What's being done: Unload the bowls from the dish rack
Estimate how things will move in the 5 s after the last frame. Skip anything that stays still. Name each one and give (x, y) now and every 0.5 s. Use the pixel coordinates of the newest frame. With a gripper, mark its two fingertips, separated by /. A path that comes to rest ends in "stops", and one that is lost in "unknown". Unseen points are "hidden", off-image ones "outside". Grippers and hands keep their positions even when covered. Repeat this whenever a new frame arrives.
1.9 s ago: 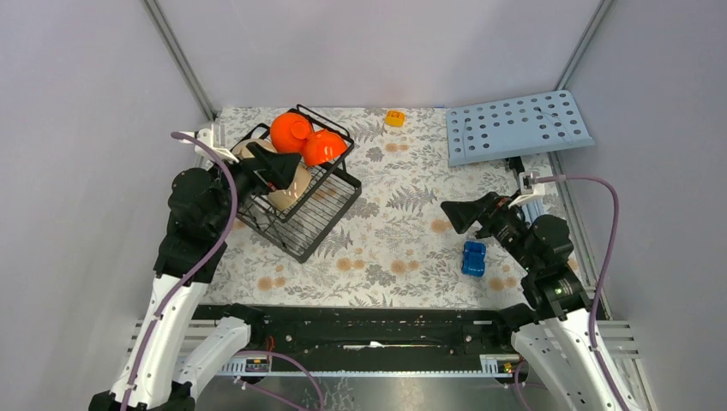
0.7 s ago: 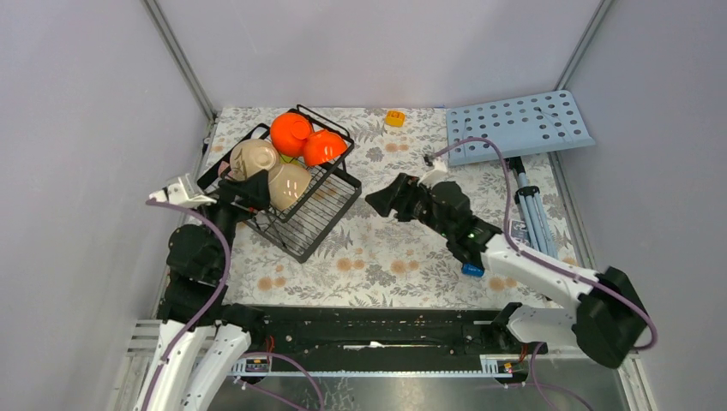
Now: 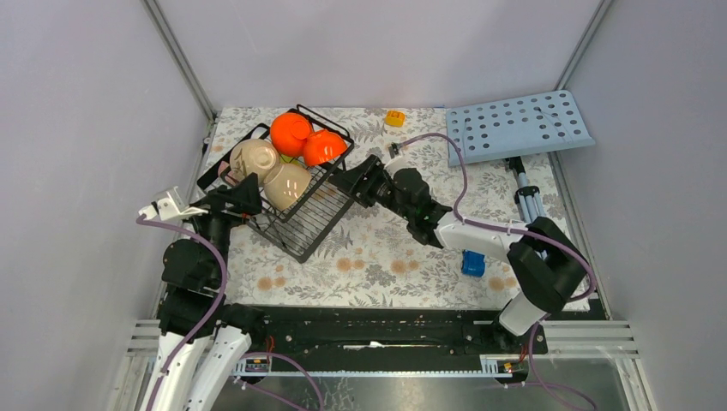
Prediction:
black wire dish rack with bowls: (285, 185) (285, 185) (285, 185) (285, 185) (285, 185) (285, 185) (285, 185) (285, 185) (288, 185) (297, 182) (334, 181)
plain beige bowl: (287, 186) (287, 186) (287, 186) (287, 186) (287, 186) (287, 186) (287, 186) (287, 186) (292, 186) (309, 182) (360, 182)
robot's left gripper: (226, 183)/(253, 172) (224, 184)/(252, 172) (224, 184)/(252, 172) (224, 184)/(251, 172) (223, 185)/(250, 172) (223, 185)/(250, 172) (219, 188)/(247, 173) (216, 190)/(243, 175) stops
robot's right gripper: (329, 178)/(339, 186) (319, 173)/(326, 182) (314, 178)/(319, 183) (314, 178)/(318, 182) (333, 178)/(333, 178) (344, 188)/(356, 194) (342, 191)/(363, 199) (343, 200)/(359, 205) (348, 197)/(356, 200) (359, 192)/(366, 194) (402, 190)/(407, 191)

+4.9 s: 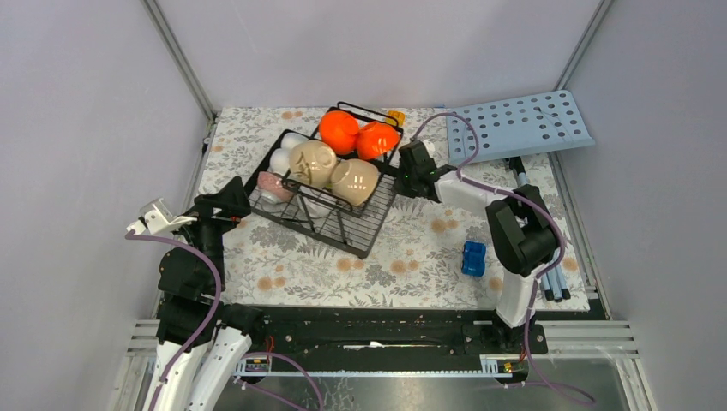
black wire dish rack with bowls: (329, 181) (358, 183) (370, 184) (370, 184) (370, 184) (370, 183) (366, 179) stops
plain beige bowl: (354, 182) (394, 185) (412, 186) (412, 186) (412, 186) (412, 185) (409, 177) stops
robot's left gripper: (211, 192)/(237, 175) (218, 190)/(245, 175) (229, 187)/(257, 174) (233, 186)/(260, 174) (248, 186)/(276, 174) (257, 186)/(285, 177) (261, 186)/(289, 178) (262, 186)/(289, 178) (261, 182)/(287, 172) (280, 145)/(306, 136) (346, 127)/(373, 130)
robot's right gripper: (395, 189)/(400, 190) (429, 192)/(431, 192) (438, 195)/(454, 200) (444, 214)/(465, 221) (433, 226)/(450, 235) (428, 223)/(434, 226) (427, 212)/(429, 213) (427, 203)/(439, 208) (458, 200)/(484, 208) (443, 186)/(463, 186) (428, 152)/(450, 155)

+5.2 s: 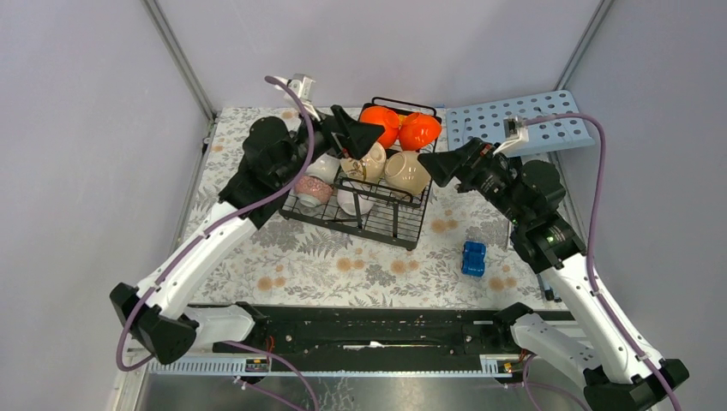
robot's left gripper: (356, 120)/(382, 125) (374, 140)/(393, 150) (381, 150)/(397, 157) (385, 153)/(398, 158) (391, 159)/(402, 162) (395, 166)/(404, 168) (396, 166)/(404, 169) (396, 166)/(404, 168) (395, 163)/(402, 165) stops
robot's right gripper: (420, 155)/(440, 157) (424, 179)/(441, 183) (430, 174)/(440, 179) (424, 176)/(429, 178) (425, 176)/(430, 179) (427, 175)/(426, 177) (423, 176)/(421, 178) (421, 172)/(419, 174) (414, 169)/(412, 170) (409, 166)/(408, 167) (408, 165)/(408, 166)

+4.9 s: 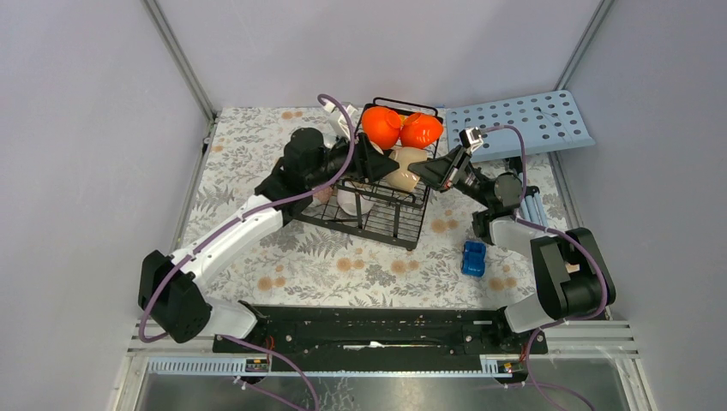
plain beige bowl: (406, 169) (406, 168) (404, 162) (399, 154) (391, 161) (383, 210) (375, 266) (401, 286) (398, 298) (393, 309) (393, 310)
robot's left gripper: (391, 160)/(399, 163) (386, 155)/(396, 159) (377, 148)/(396, 156) (369, 147)/(392, 156) (323, 136)/(349, 141) (293, 168)/(319, 168) (292, 207)/(321, 206) (326, 242)/(358, 255) (347, 261)/(378, 281) (359, 279)/(382, 296) (362, 292)/(377, 306)
robot's right gripper: (408, 165)/(408, 166) (408, 164)/(408, 164) (409, 159)/(408, 159) (406, 150)/(405, 150) (389, 155)/(389, 154) (377, 233)/(378, 230) (370, 291)/(372, 287) (395, 310)/(396, 307) (394, 329)/(394, 325) stops

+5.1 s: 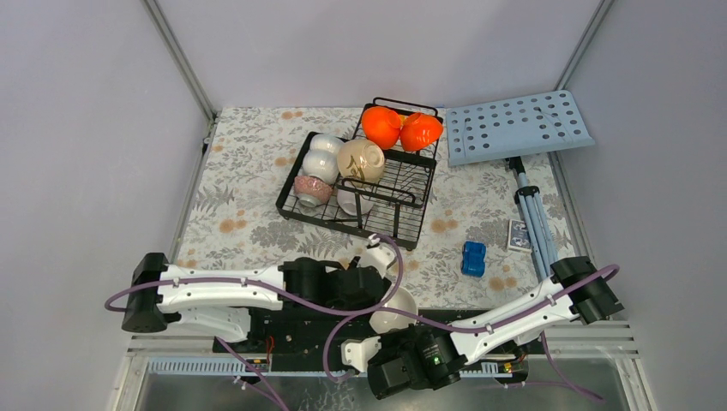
plain beige bowl: (393, 310) (390, 314) (383, 315) (373, 304) (363, 289) (361, 291) (362, 290) (361, 288) (361, 290) (364, 291) (369, 294)
robot's left gripper: (363, 294)/(377, 306) (371, 301)/(374, 303) (370, 302)/(370, 302) (356, 290)/(356, 290) (344, 281)/(344, 281) (340, 288)/(340, 288) (343, 291)/(343, 291) (342, 292)/(342, 292) (342, 293)/(342, 293) (336, 289)/(345, 287) (337, 287)/(348, 286)
robot's right gripper: (392, 333)/(392, 330) (390, 334)/(390, 331) (387, 342)/(386, 325) (374, 358)/(378, 319) (359, 320)/(384, 289) (385, 279)/(407, 272) (377, 281)/(394, 277) (379, 284)/(391, 281) (382, 281)/(382, 281) (388, 283)/(388, 283) (389, 284)/(389, 284)

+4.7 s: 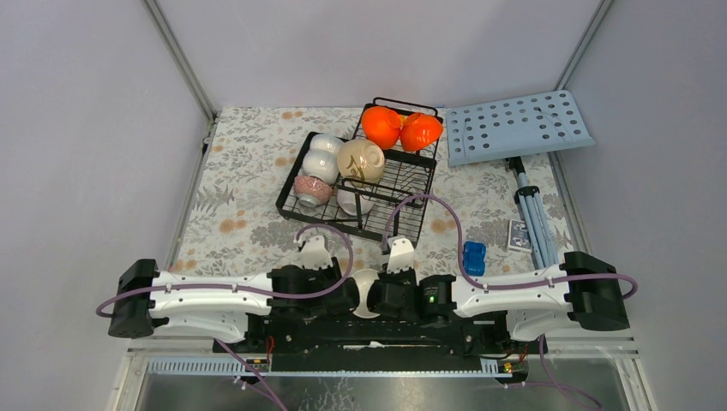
plain beige bowl: (366, 293) (371, 295) (371, 295) (370, 294) (369, 294) (369, 294) (365, 293) (341, 263) (293, 189) (268, 160) (253, 143)
robot's left gripper: (334, 287)/(345, 285) (340, 289)/(350, 289) (348, 291)/(362, 292) (346, 292)/(358, 292) (344, 290)/(353, 290) (348, 290)/(349, 290) (345, 290)/(345, 290) (317, 258)/(317, 258) (268, 195)/(268, 195) (248, 161)/(248, 161) (240, 156)/(240, 156)
robot's right gripper: (389, 283)/(389, 283) (394, 286)/(394, 286) (395, 286)/(395, 286) (390, 284)/(390, 284) (391, 284)/(391, 284) (389, 284)/(389, 284) (372, 288)/(395, 282) (374, 304)/(394, 288) (369, 326)/(385, 305) (373, 333)/(389, 314) (377, 325)/(394, 307)

